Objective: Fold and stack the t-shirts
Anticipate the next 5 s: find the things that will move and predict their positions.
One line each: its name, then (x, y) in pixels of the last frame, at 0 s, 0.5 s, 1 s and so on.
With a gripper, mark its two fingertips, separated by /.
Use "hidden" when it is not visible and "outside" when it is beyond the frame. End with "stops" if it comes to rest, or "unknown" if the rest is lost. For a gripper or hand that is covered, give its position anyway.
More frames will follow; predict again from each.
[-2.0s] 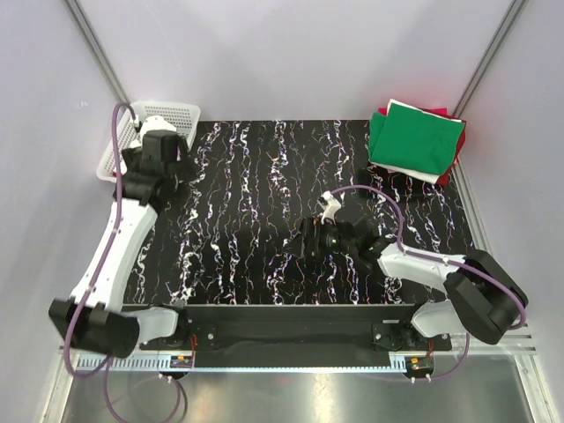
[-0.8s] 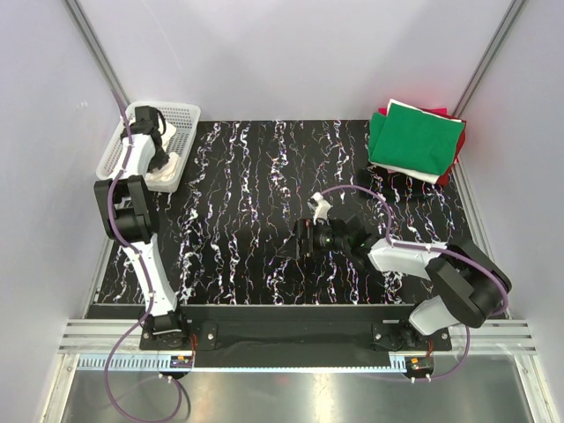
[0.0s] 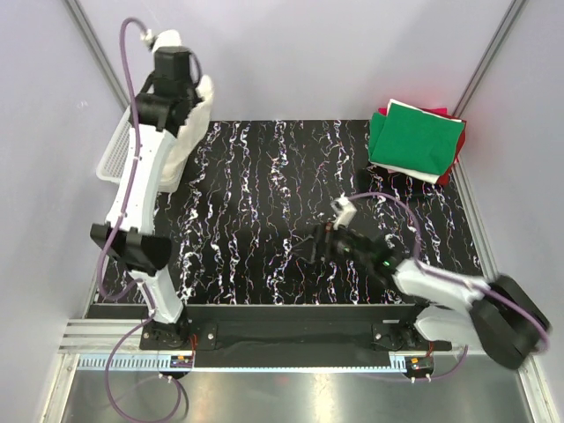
white t-shirt with red print: (183, 137) (253, 207) (265, 226) (269, 231) (269, 230) (274, 224) (296, 188) (298, 186) stops
robot's left gripper: (186, 93)/(186, 93) (200, 127)/(238, 128) (193, 202)/(227, 205) (183, 226)/(217, 227) (183, 224)/(217, 225) (183, 224)/(217, 225) (185, 225)/(219, 226) (203, 214)/(233, 213) (210, 225)/(235, 221) (230, 220)/(231, 220) (220, 192)/(220, 192)
robot's right gripper: (292, 249)/(310, 245) (303, 242)/(322, 240) (299, 240)/(319, 240) (287, 219)/(310, 224) (299, 220)/(317, 226) (310, 216)/(310, 216) (355, 139)/(374, 150) (328, 199)/(351, 206) (342, 236)/(364, 243) (347, 244)/(352, 245) (347, 223)/(347, 223)

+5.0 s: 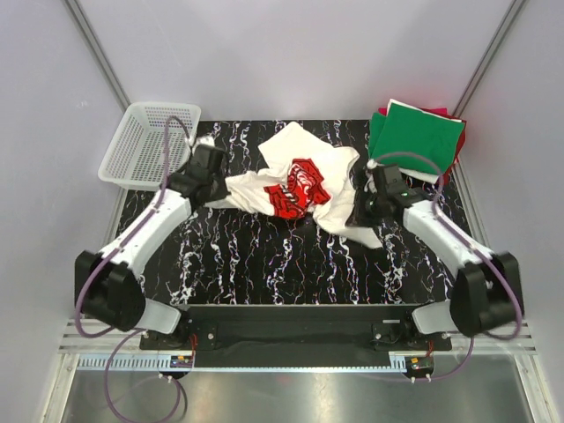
white t-shirt with red print: (300, 183) (278, 196) (275, 202) stops
robot's left gripper: (220, 192)/(220, 192) (172, 182)/(203, 173) (179, 237)/(208, 227) (190, 270)/(211, 255) (201, 259)/(205, 256) (195, 222)/(195, 222) (189, 231)/(190, 231) stops
robot's right gripper: (347, 223)/(347, 223) (371, 190)/(397, 203) (366, 228)/(390, 243) (361, 232)/(384, 247) (361, 235)/(384, 251) (365, 240)/(386, 257) (361, 232)/(377, 245) (363, 223)/(363, 223) (365, 207)/(382, 217) (340, 235)/(355, 243) (351, 230)/(351, 230)

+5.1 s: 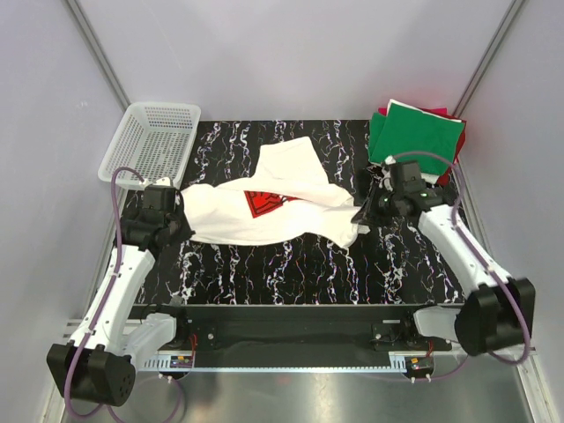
white t-shirt with red print: (278, 201) (280, 206) (280, 206) (281, 205) (287, 200) (289, 254) (297, 269) (307, 243) (308, 233) (306, 233) (296, 234)
robot's left gripper: (187, 232)/(188, 232) (187, 232)/(188, 232) (187, 232)/(188, 232) (188, 232)/(188, 232) (176, 214)/(176, 214) (122, 226)/(122, 226) (142, 173)/(142, 173) (175, 182)/(203, 170) (196, 220)/(224, 211) (210, 249)/(236, 238) (185, 250)/(207, 231)
robot's right gripper: (353, 221)/(353, 221) (336, 227)/(360, 239) (348, 261)/(367, 272) (349, 255)/(349, 255) (375, 196)/(375, 196) (458, 238)/(458, 238) (411, 145)/(411, 145) (332, 152)/(355, 163) (345, 152)/(369, 161) (307, 204)/(332, 210) (270, 204)/(294, 207)

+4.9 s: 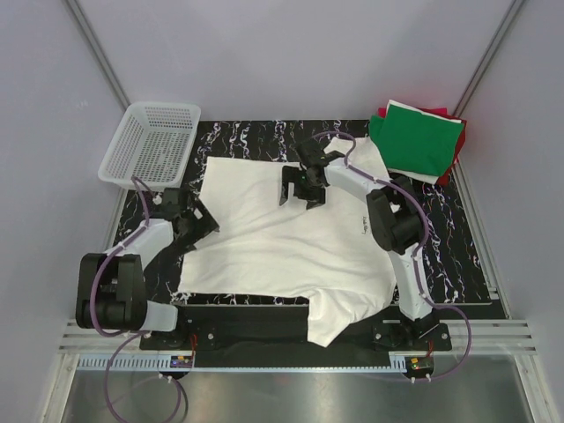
white t-shirt with red print: (298, 234) (289, 235) (287, 236) (288, 234) (290, 231) (294, 223) (295, 221) (295, 221) (295, 220) (291, 212) (291, 212)
robot's left gripper: (195, 247)/(217, 230) (177, 251)/(199, 231) (184, 229)/(212, 218) (182, 232)/(212, 224) (185, 233)/(216, 226) stops
robot's right gripper: (281, 205)/(306, 208) (262, 204)/(287, 206) (299, 166)/(324, 170) (320, 160)/(340, 166) (319, 146)/(338, 154) (325, 119)/(337, 131) (291, 104)/(308, 114) (335, 258)/(361, 271) (324, 251)/(350, 262) (320, 219)/(346, 227) (343, 267)/(366, 278)

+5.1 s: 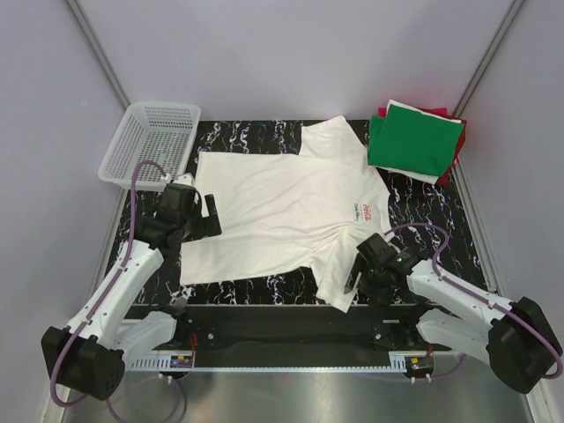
white t-shirt with red print: (291, 212) (291, 212) (293, 215) (295, 218) (295, 218) (295, 218) (295, 218) (298, 219) (302, 219) (301, 215) (296, 204)
robot's left gripper: (186, 233)/(218, 227) (186, 233)/(217, 227) (187, 234)/(218, 227) (202, 265)/(233, 256) (190, 289)/(215, 272) (184, 293)/(200, 277) (191, 282)/(200, 274) (203, 272)/(203, 272) (203, 266)/(204, 266) (204, 252)/(205, 252) (203, 238)/(203, 238)
robot's right gripper: (346, 291)/(368, 302) (332, 290)/(347, 298) (346, 294)/(346, 294) (374, 291)/(374, 291) (375, 290)/(375, 290) (373, 289)/(373, 289) (375, 288)/(375, 288) (379, 295)/(379, 295) (382, 294)/(382, 294) (367, 262)/(367, 262) (361, 215)/(361, 215)

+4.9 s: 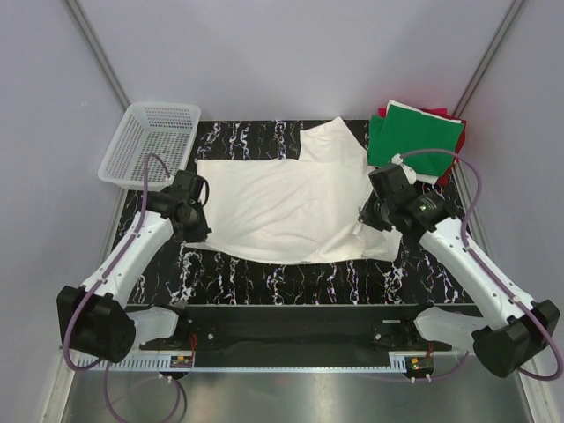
robot's left gripper: (202, 239)/(203, 239) (202, 237)/(203, 237) (203, 235)/(204, 235) (193, 222)/(211, 218) (171, 234)/(197, 229) (167, 233)/(194, 227) (167, 232)/(195, 226) (167, 232)/(195, 226) (168, 232)/(195, 226) (168, 232)/(196, 226) (181, 241)/(208, 233)
robot's right gripper: (361, 218)/(361, 218) (359, 202)/(359, 202) (357, 187)/(357, 187) (345, 170)/(364, 176) (346, 203)/(361, 209) (336, 218)/(346, 224) (339, 225)/(351, 231) (343, 220)/(343, 220) (318, 190)/(318, 190) (304, 184)/(319, 188) (369, 206)/(392, 219)

